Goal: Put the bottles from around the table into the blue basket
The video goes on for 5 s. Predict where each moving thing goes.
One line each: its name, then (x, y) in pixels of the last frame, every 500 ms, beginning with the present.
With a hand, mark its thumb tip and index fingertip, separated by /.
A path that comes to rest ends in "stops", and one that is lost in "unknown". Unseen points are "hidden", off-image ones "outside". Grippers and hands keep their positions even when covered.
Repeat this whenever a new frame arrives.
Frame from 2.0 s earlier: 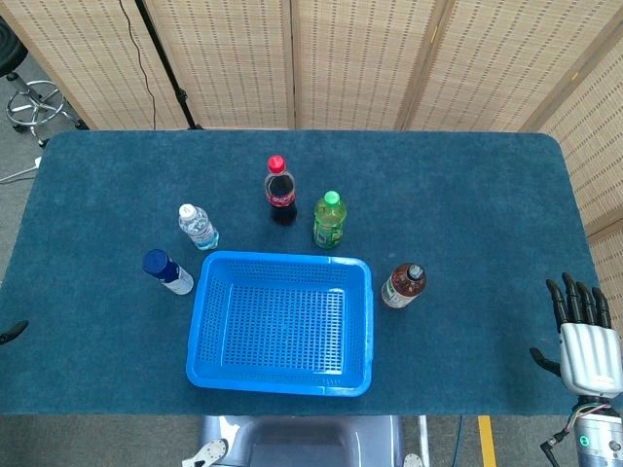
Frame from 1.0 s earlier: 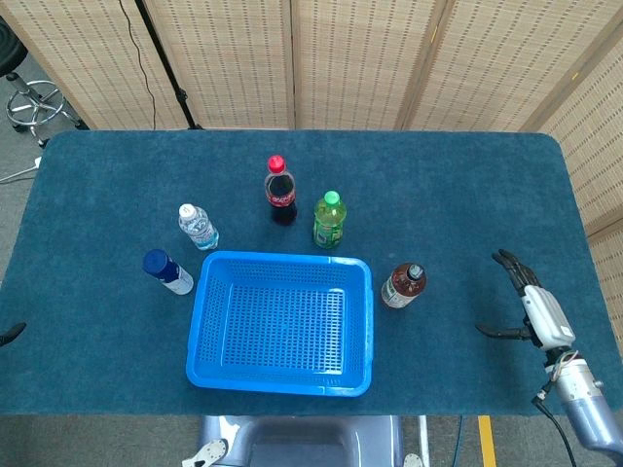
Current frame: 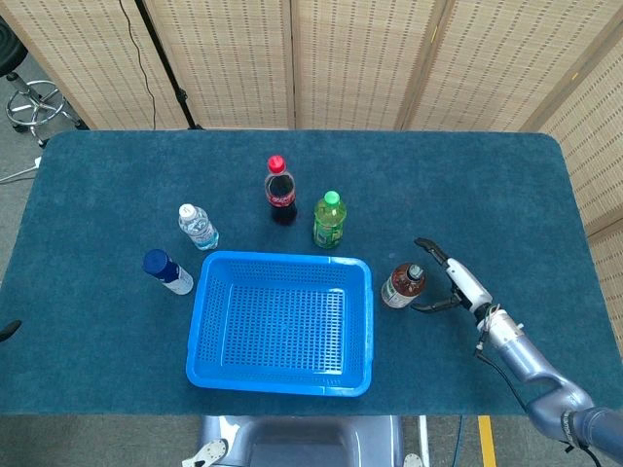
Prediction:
brown tea bottle: (402, 286) (400, 281) (415, 269) (372, 290) (354, 330) (355, 362) (353, 353) stops
blue plastic basket: (281, 323) (281, 323) (281, 323) (281, 323) (288, 325) (299, 330) stops
right robot hand: (412, 306)/(416, 241) (394, 296)/(399, 255) (407, 286)/(412, 246) (368, 311)/(364, 267) (353, 353)/(342, 308) (357, 384)/(339, 341) (370, 359)/(351, 284) (409, 282)/(412, 202) (385, 249)/(393, 181) (355, 239)/(366, 176) (336, 237)/(346, 181)

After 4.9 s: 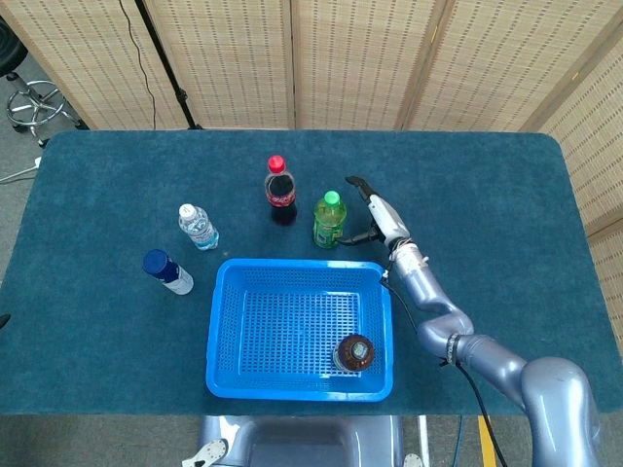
green tea bottle: (329, 221) (330, 216) (333, 229) (351, 270) (367, 298) (344, 310) (328, 313) stops
left robot hand: (10, 315)/(0, 241) (9, 316)/(0, 242) (10, 317)/(0, 243) (14, 319)/(0, 245) (18, 320)/(0, 245) (21, 320)/(0, 245) (24, 318)/(0, 242) (53, 306)/(21, 230) (105, 298)/(78, 225) (140, 306)/(119, 239) (172, 293)/(159, 239)
right robot hand: (337, 239)/(347, 179) (334, 230)/(345, 187) (337, 242)/(348, 204) (358, 286)/(365, 239) (373, 311)/(379, 267) (391, 326)/(385, 264) (409, 291)/(407, 216) (428, 252)/(438, 178) (476, 269)/(486, 195) (522, 327)/(540, 256) (517, 332)/(535, 260)

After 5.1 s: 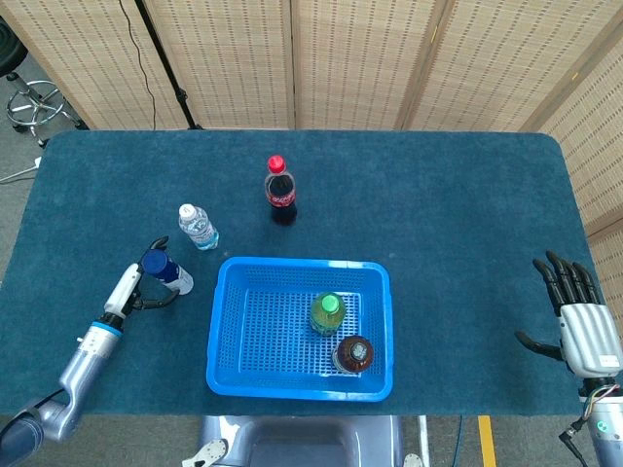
white bottle with blue cap: (168, 272) (163, 260) (175, 291) (263, 336) (304, 346) (313, 346) stops
left robot hand: (178, 291)/(167, 238) (165, 274)/(171, 247) (175, 308)/(197, 281) (255, 352)/(273, 322) (274, 358)/(284, 314) (233, 353)/(245, 284) (183, 312)/(177, 230) (157, 261)/(132, 196) (192, 249)/(171, 190) (209, 239)/(205, 206) (206, 233)/(207, 206)
right robot hand: (516, 333)/(534, 261) (511, 333)/(529, 262) (506, 335)/(522, 264) (509, 332)/(527, 262) (511, 332)/(531, 261) (507, 334)/(526, 263) (505, 334)/(523, 263) (505, 333)/(523, 262) stops

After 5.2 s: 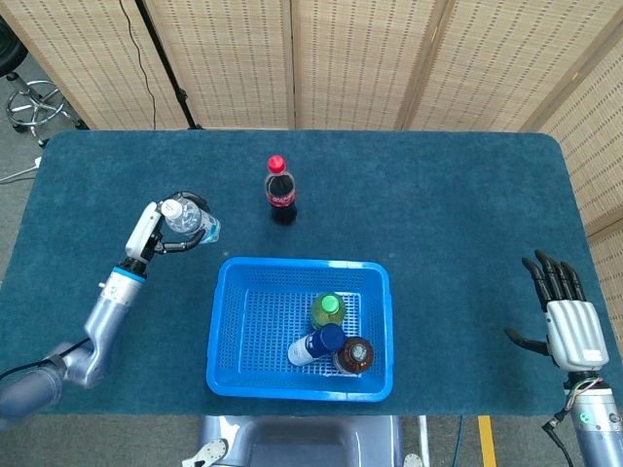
clear water bottle: (192, 221) (218, 300) (260, 351) (259, 366) (255, 353) stops
cola bottle with red cap: (280, 193) (280, 193) (280, 193) (280, 193) (280, 193) (280, 193) (280, 193) (279, 190) (281, 183) (271, 196) (250, 262)
left robot hand: (203, 232)/(205, 204) (228, 318)/(241, 289) (264, 372)/(284, 342) (257, 382)/(286, 324) (232, 295)/(231, 212) (241, 231)/(223, 158) (266, 214)/(250, 150) (284, 203)/(275, 158) (281, 200)/(281, 164) (271, 212)/(281, 176) (248, 278)/(265, 243)
right robot hand: (506, 330)/(524, 259) (504, 331)/(522, 260) (508, 330)/(528, 260) (507, 330)/(528, 260) (511, 326)/(533, 256) (522, 319)/(547, 249) (532, 315)/(560, 246) (537, 312)/(568, 244) (537, 313)/(567, 245) (529, 316)/(556, 247) (522, 318)/(547, 249)

